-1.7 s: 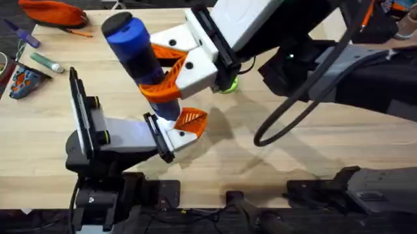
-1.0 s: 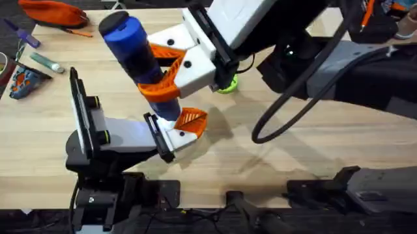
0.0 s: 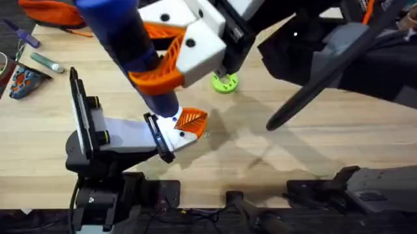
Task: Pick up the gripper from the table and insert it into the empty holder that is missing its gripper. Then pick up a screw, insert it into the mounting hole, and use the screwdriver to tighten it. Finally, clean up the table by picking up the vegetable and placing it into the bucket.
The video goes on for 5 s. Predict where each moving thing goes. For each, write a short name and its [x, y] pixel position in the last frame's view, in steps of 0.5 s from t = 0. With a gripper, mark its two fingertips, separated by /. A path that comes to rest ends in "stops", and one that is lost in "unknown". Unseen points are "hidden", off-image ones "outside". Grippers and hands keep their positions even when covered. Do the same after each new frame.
blue electric screwdriver: [134, 47] [185, 41] [236, 34] [278, 35] [286, 63] [286, 77] stops
left gripper: [207, 113]/[208, 115] [207, 113]/[208, 115] [207, 113]/[208, 115] [207, 112]/[208, 114] [207, 112]/[208, 114] [207, 112]/[208, 114] [207, 112]/[208, 114] [207, 112]/[208, 114] [205, 110]/[210, 118] [197, 97]/[216, 131] [195, 94]/[216, 127]
right gripper: [128, 75]/[123, 38] [177, 60]/[177, 27] [227, 45]/[231, 17] [267, 39]/[275, 15] [273, 70]/[278, 53] [274, 89]/[280, 65] [274, 86]/[282, 53] [277, 56]/[285, 31] [285, 36]/[284, 24] [277, 41]/[277, 34] [274, 58]/[274, 55]

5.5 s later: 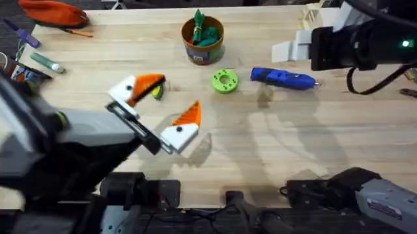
yellow and green toy corn: [156, 87] hidden hidden [156, 87] [156, 87] [156, 87] [156, 87] [152, 76] [147, 46] [171, 15] [195, 23]
left gripper: [165, 78]/[198, 100] [136, 48]/[179, 59] [126, 57]/[168, 62] [123, 69]/[163, 70] [133, 83]/[167, 83] [140, 88]/[169, 88] [145, 89]/[166, 90] [146, 75]/[157, 77] [141, 44]/[153, 46] [166, 12]/[178, 14] [190, 19]/[202, 21]

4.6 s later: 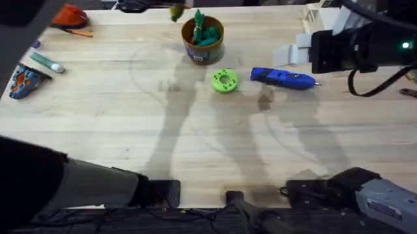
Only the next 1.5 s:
yellow and green toy corn: [177, 9] [200, 26] [203, 29] [206, 33]
left gripper: [172, 6]/[184, 8] [195, 23]/[206, 25] [190, 25]/[212, 27] [185, 27]/[219, 30]

